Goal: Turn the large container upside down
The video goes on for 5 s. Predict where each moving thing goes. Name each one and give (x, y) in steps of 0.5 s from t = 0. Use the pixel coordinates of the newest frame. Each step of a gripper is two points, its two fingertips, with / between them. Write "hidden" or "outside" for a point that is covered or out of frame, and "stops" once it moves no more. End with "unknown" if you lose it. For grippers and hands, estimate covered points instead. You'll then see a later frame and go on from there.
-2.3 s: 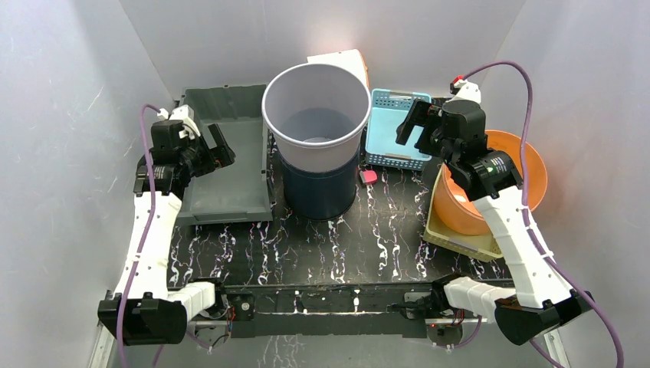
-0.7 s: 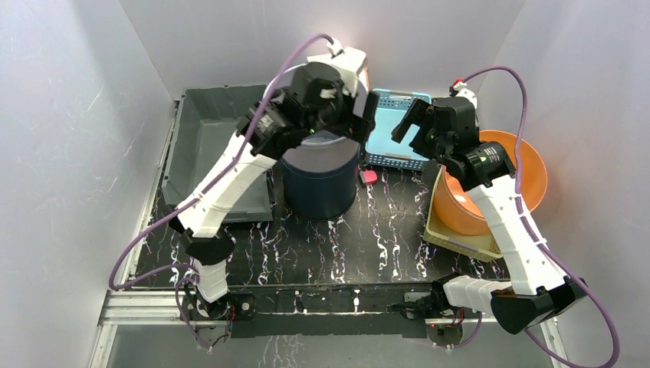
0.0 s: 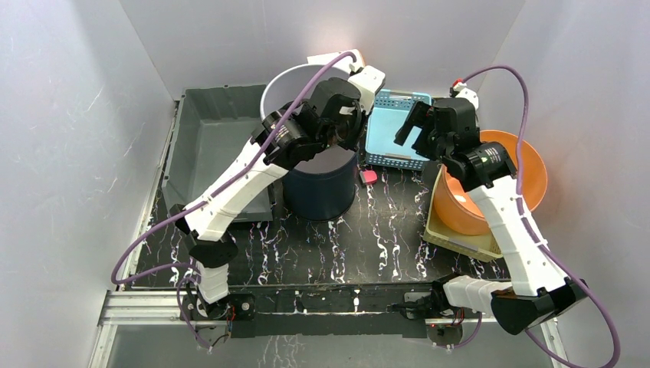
light gray bucket: (315, 121) (309, 123) (314, 107) (322, 79) (336, 71) (377, 122) (349, 197) (341, 222) (354, 224) (355, 222) (359, 242)
dark blue bucket: (318, 168) (319, 173) (324, 171) (324, 166) (324, 166) (323, 166) (322, 162) (323, 154) stops
robot's left gripper: (359, 128)/(360, 129) (351, 123)/(351, 124) (357, 114)/(358, 114) (389, 93)/(390, 94) (392, 83)/(393, 83) (392, 128)/(393, 129) (386, 213)/(387, 214) (348, 210)/(349, 211) (372, 217)/(373, 217) (340, 218)/(341, 218) (323, 231)/(324, 231)
robot's right gripper: (398, 134)/(429, 147) (375, 146)/(402, 158) (363, 142)/(385, 156) (360, 154)/(382, 169) (390, 112)/(415, 119) (456, 82)/(491, 103) (447, 99)/(486, 115) (417, 124)/(453, 133) (400, 143)/(433, 150) (403, 149)/(436, 156) (391, 171)/(423, 179)

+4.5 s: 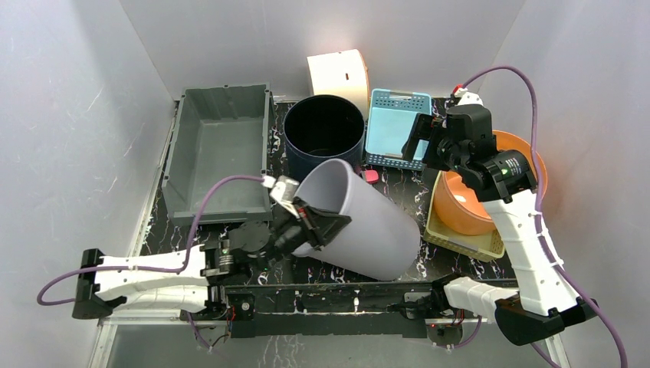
light gray bucket: (355, 222) (360, 242) (362, 252) (359, 253) (355, 251) (352, 241) (349, 230) (348, 236) stops
robot's left gripper: (350, 217)/(351, 218) (328, 230)/(329, 230) (310, 225)/(333, 229) (304, 226)/(314, 228) (308, 226)/(309, 226) (297, 226)/(298, 226) (286, 229)/(287, 229) (299, 243)/(299, 243) (266, 233)/(298, 229) (284, 146)/(321, 144) (270, 132)/(301, 128)
robot's right gripper: (404, 148)/(437, 156) (391, 163)/(422, 171) (396, 190)/(428, 196) (395, 218)/(426, 223) (390, 234)/(419, 244) (381, 228)/(406, 242) (367, 187)/(383, 192) (358, 186)/(368, 191) (358, 149)/(383, 156) (378, 120)/(409, 127) (365, 118)/(394, 123)

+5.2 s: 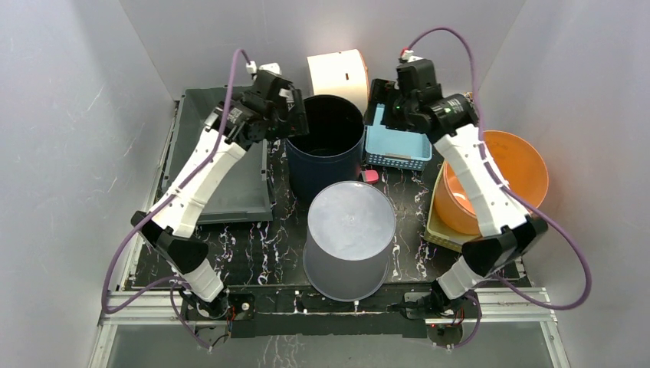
dark blue bucket: (324, 150) (324, 150) (324, 150) (325, 148) (327, 145) (331, 143) (335, 142) (316, 147) (284, 158) (313, 162) (317, 163)
gray rectangular crate: (220, 156) (220, 156) (220, 156) (220, 156) (220, 156) (218, 156) (216, 156) (205, 159) (183, 163) stops
robot's left gripper: (270, 132)/(300, 127) (277, 143)/(301, 139) (255, 130)/(288, 125) (224, 158)/(258, 147) (201, 178)/(224, 154) (206, 177)/(228, 153) (212, 168)/(234, 145) (215, 163)/(237, 141) (218, 161)/(240, 141) (236, 172)/(256, 153) (263, 171)/(275, 159)
robot's right gripper: (365, 118)/(393, 123) (363, 123)/(367, 124) (362, 110)/(367, 110) (303, 125)/(331, 109) (294, 157)/(308, 143) (290, 149)/(290, 149) (306, 122)/(306, 122) (295, 117)/(295, 117) (303, 130)/(303, 130) (339, 128)/(339, 128) (339, 129)/(339, 129)

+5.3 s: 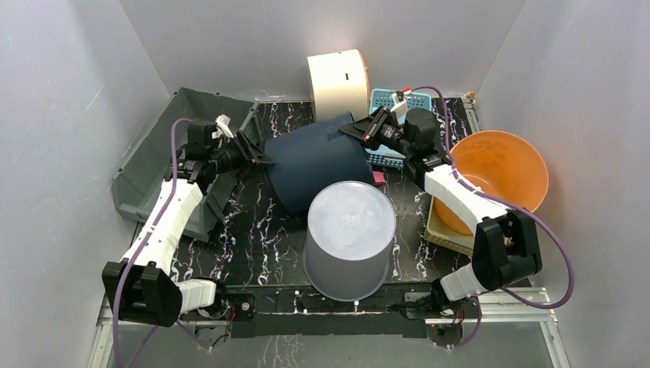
dark blue bucket: (318, 163) (296, 161) (274, 159) (272, 161) (289, 167) (299, 167) (299, 169) (299, 168) (291, 169) (283, 171) (281, 171)
robot's left gripper: (268, 167)/(273, 161) (262, 148)/(262, 148) (250, 130)/(251, 130) (269, 124)/(269, 124) (299, 133)/(299, 132) (332, 138)/(332, 138) (323, 130)/(338, 125) (328, 115)/(350, 115) (365, 144)/(388, 147) (334, 129)/(358, 131) (334, 133)/(358, 134)
robot's right gripper: (340, 129)/(340, 129) (341, 130)/(341, 130) (329, 135)/(330, 137) (311, 170)/(321, 180) (319, 153)/(339, 162) (386, 141)/(418, 148) (403, 148)/(437, 155) (390, 142)/(423, 144) (434, 136)/(472, 144) (416, 135)/(453, 139) (392, 125)/(427, 127)

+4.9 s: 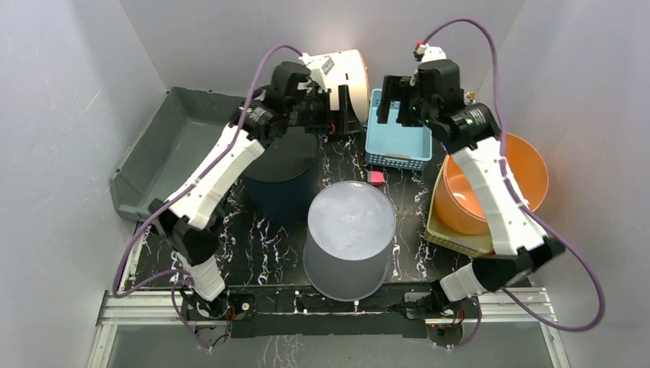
light blue perforated basket: (398, 129) (398, 129) (397, 131) (396, 133) (395, 132) (397, 118) (399, 103) (393, 94) (384, 100) (383, 113) (393, 119)
robot's left gripper: (336, 126)/(360, 126) (310, 113)/(336, 111) (313, 133)/(339, 132) (311, 136)/(338, 136) (309, 138)/(336, 137) (307, 140)/(333, 139) (307, 142)/(332, 140) (307, 144)/(333, 143) (309, 146)/(334, 145) stops
robot's right gripper: (378, 111)/(411, 112) (365, 136)/(390, 135) (370, 144)/(397, 144) (368, 150)/(391, 150) (365, 127)/(390, 129) (365, 146)/(369, 146) (377, 114)/(377, 114) (385, 105)/(385, 105) (392, 104)/(392, 104) (393, 116)/(393, 116) (398, 121)/(406, 131)

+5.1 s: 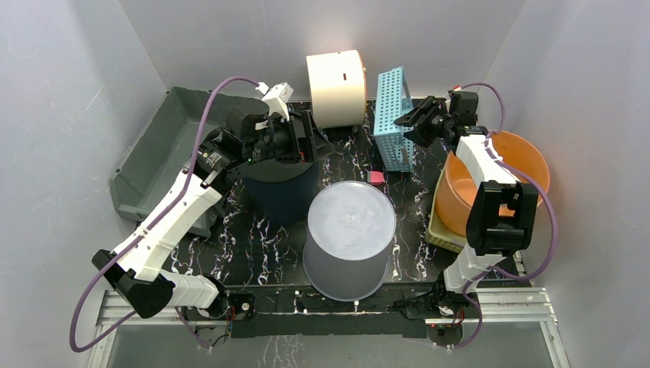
light blue perforated basket: (394, 120) (400, 120) (404, 120) (404, 120) (406, 120) (414, 120) (414, 119) (412, 116) (412, 118) (421, 128) (421, 128)
robot's right gripper: (397, 121)/(404, 132) (408, 119)/(419, 130) (412, 104)/(434, 119) (386, 104)/(407, 107) (395, 114)/(419, 116) (408, 114)/(437, 119) (413, 115)/(442, 121) (411, 113)/(439, 121) (410, 108)/(438, 116) (439, 99)/(473, 110) (445, 157)/(472, 165)

